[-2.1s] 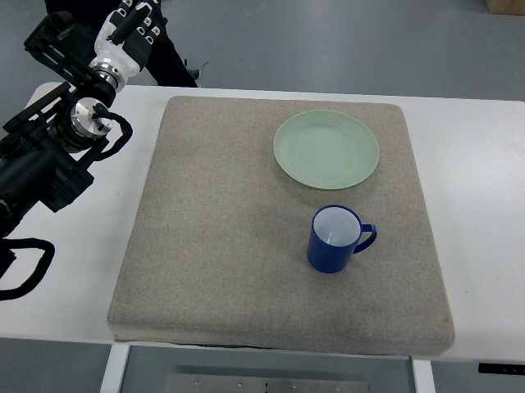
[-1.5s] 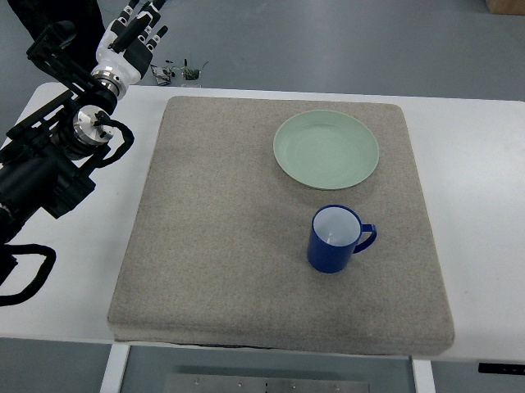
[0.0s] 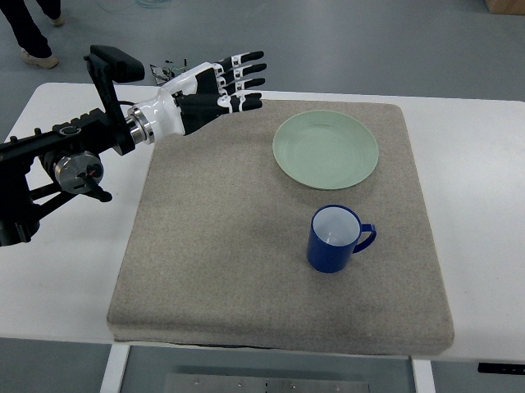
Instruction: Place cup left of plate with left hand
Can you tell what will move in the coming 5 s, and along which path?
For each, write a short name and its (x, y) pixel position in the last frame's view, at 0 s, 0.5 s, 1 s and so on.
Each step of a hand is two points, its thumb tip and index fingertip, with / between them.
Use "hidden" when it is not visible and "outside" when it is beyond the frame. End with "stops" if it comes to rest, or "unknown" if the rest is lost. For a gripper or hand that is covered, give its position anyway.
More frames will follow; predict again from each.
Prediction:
blue mug: (337, 238) (337, 238) (337, 238) (337, 238) (337, 238) (337, 238) (337, 238) (337, 238) (338, 237) (337, 228) (320, 184)
black and white robot hand: (262, 104)/(263, 54) (261, 194)/(286, 138) (267, 232)/(299, 174) (285, 243)/(317, 186) (303, 251)/(334, 196) (316, 254)/(347, 199) (324, 253)/(353, 197) (332, 256)/(360, 200) (340, 254)/(358, 204) (345, 243)/(350, 198) (332, 196)/(328, 153)

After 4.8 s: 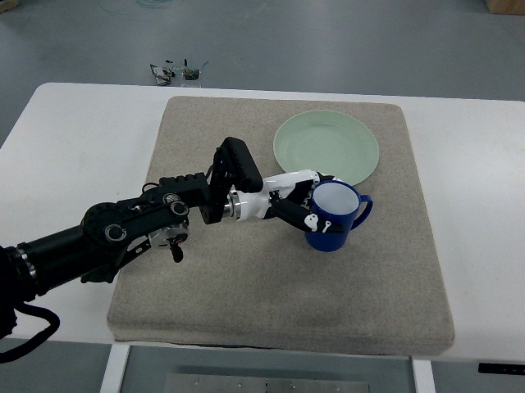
blue mug: (335, 215) (300, 140) (221, 109) (193, 114) (183, 125) (180, 128) stops
black and white robot hand: (345, 229)/(347, 186) (315, 149)/(302, 108) (239, 116)/(217, 77) (212, 120)/(185, 83) (202, 131)/(173, 96) (200, 134)/(177, 93) (200, 134)/(184, 87) (188, 117)/(164, 64) (177, 56)/(145, 0) (121, 0)/(90, 0) (120, 8)/(90, 0)

